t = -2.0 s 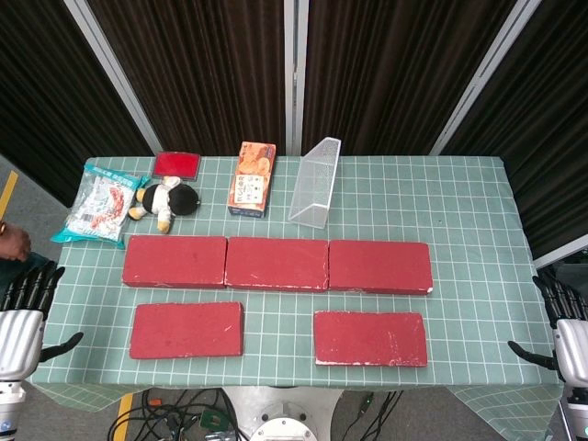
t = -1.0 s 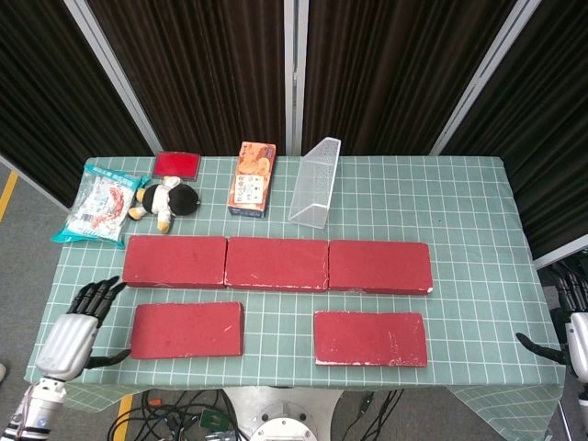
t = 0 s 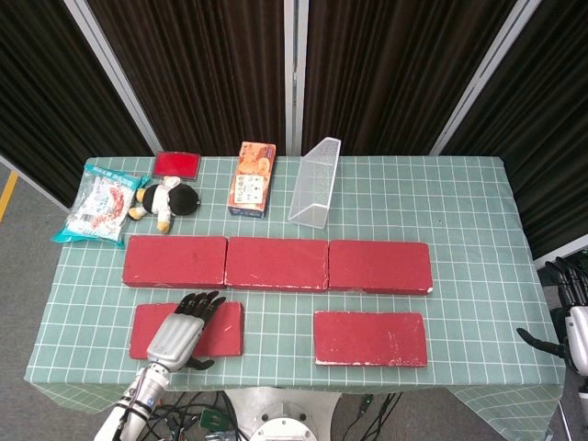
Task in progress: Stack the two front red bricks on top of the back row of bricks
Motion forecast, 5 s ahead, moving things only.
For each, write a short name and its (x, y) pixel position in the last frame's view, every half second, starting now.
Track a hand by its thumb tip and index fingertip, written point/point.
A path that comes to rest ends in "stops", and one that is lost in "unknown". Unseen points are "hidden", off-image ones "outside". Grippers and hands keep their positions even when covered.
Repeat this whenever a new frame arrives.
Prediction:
red brick: (187, 331) (187, 331) (187, 329) (187, 333) (185, 315) (199, 282) (222, 261) (226, 259) stops
left robot hand: (213, 362)/(225, 298) (217, 358)/(228, 297) (212, 358)/(223, 297) (212, 360)/(223, 299) (211, 345)/(223, 283) (224, 313)/(239, 251) (244, 291)/(261, 232) (248, 288)/(266, 230) stops
right robot hand: (517, 329)/(546, 263) (522, 330)/(550, 266) (522, 330)/(551, 266) (524, 331)/(553, 266) (526, 329)/(555, 263) (527, 327)/(559, 259) stops

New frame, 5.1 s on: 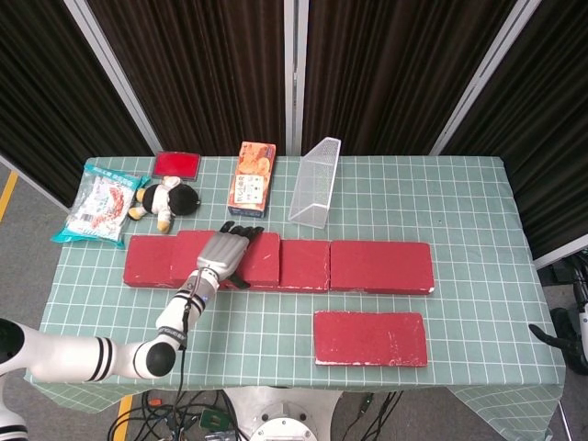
left robot hand: (249, 286)/(264, 229) (249, 286)/(263, 229) (247, 287)/(263, 230) (247, 289)/(263, 232) (247, 290)/(264, 232) (248, 291)/(266, 233) (252, 292)/(270, 234) (260, 293)/(277, 234) (267, 290)/(283, 232) (243, 291)/(256, 229) (194, 294)/(200, 228)
right robot hand: (530, 325)/(562, 258) (528, 326)/(561, 259) (528, 326)/(561, 259) (528, 326)/(562, 259) (529, 326)/(563, 259) (530, 326)/(564, 259) (530, 326)/(564, 259) (530, 326)/(565, 259) (532, 326)/(565, 259) (530, 330)/(560, 262) (515, 341)/(534, 272)

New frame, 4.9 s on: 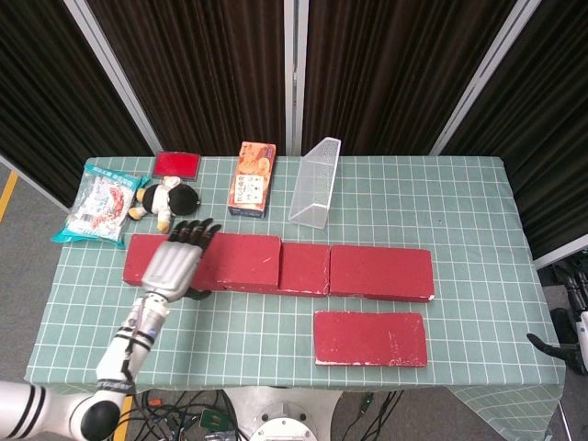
red brick with white chips: (369, 338) (369, 338) (369, 338) (369, 338) (369, 338) (369, 338) (371, 338) (372, 331) (376, 295) (368, 262) (352, 261)
left robot hand: (210, 292)/(220, 226) (128, 301)/(117, 234) (108, 312)/(95, 247) (100, 317)/(86, 253) (96, 314)/(81, 250) (96, 314)/(80, 250) (96, 315)/(80, 251) (96, 316)/(79, 251) (97, 314)/(80, 249) (101, 314)/(83, 249) (101, 317)/(84, 252)
right robot hand: (527, 335)/(553, 266) (467, 365)/(457, 296) (421, 371)/(400, 307) (398, 377)/(374, 314) (390, 372)/(367, 311) (385, 371)/(362, 311) (386, 368)/(366, 306) (388, 361)/(370, 297) (394, 326)/(378, 262) (386, 291)/(370, 229) (367, 288)/(351, 230)

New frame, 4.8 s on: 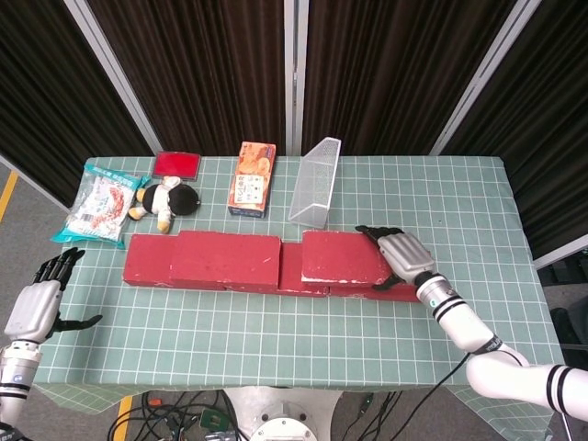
red brick with white chips: (357, 259) (346, 264) (337, 265) (335, 265) (334, 265) (332, 265) stops
left robot hand: (101, 317)/(84, 251) (100, 318)/(83, 254) (100, 322)/(84, 257) (98, 322)/(83, 258) (97, 323)/(81, 260) (96, 324)/(80, 260) (95, 324)/(79, 260) (94, 324)/(79, 260) (95, 322)/(78, 259) (105, 319)/(89, 254) (157, 312)/(151, 246)
right robot hand: (373, 287)/(356, 228) (361, 290)/(344, 233) (354, 290)/(336, 233) (350, 291)/(333, 233) (349, 290)/(333, 233) (347, 292)/(331, 234) (347, 293)/(331, 235) (345, 294)/(329, 235) (345, 294)/(328, 234) (349, 292)/(333, 231) (376, 284)/(367, 215)

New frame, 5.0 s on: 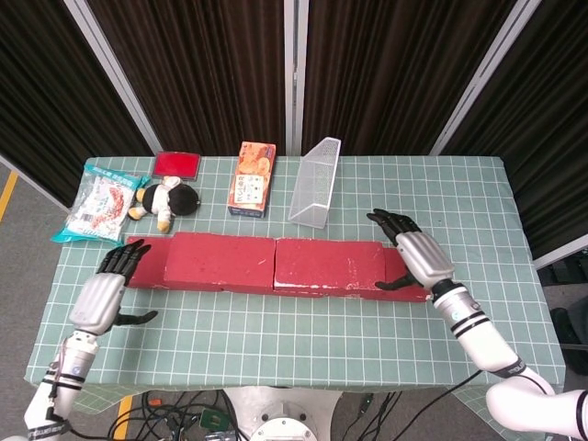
left robot hand: (157, 312)/(151, 246) (232, 313)/(240, 249) (254, 303)/(261, 241) (258, 296)/(265, 235) (262, 290)/(268, 229) (261, 288)/(267, 228) (262, 289)/(268, 228) (244, 289)/(249, 228) (155, 293)/(151, 229) (123, 318)/(113, 252) (117, 320)/(106, 255)
right robot hand: (376, 284)/(367, 215) (439, 269)/(450, 198) (448, 271)/(460, 201) (451, 271)/(464, 202) (454, 270)/(467, 202) (452, 271)/(466, 204) (453, 272)/(465, 205) (456, 271)/(468, 205) (425, 267)/(429, 204) (390, 257)/(391, 195) (386, 258)/(385, 197)

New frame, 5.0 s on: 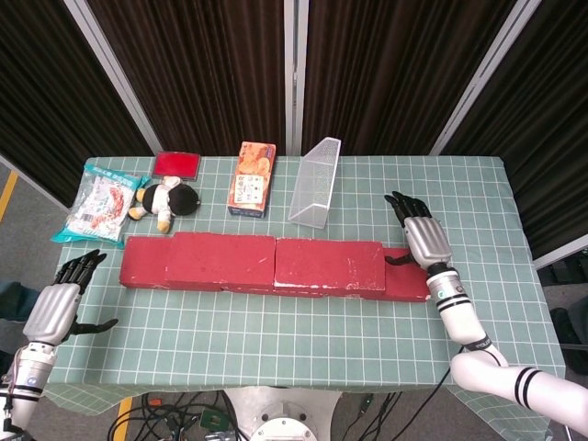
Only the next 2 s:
left robot hand: (117, 320)/(106, 255) (116, 320)/(104, 255) (112, 322)/(99, 257) (95, 328)/(80, 263) (78, 334)/(62, 270)
right robot hand: (386, 258)/(385, 197) (384, 259)/(384, 198) (398, 261)/(399, 199) (453, 290)/(457, 225) (500, 329)/(506, 264)

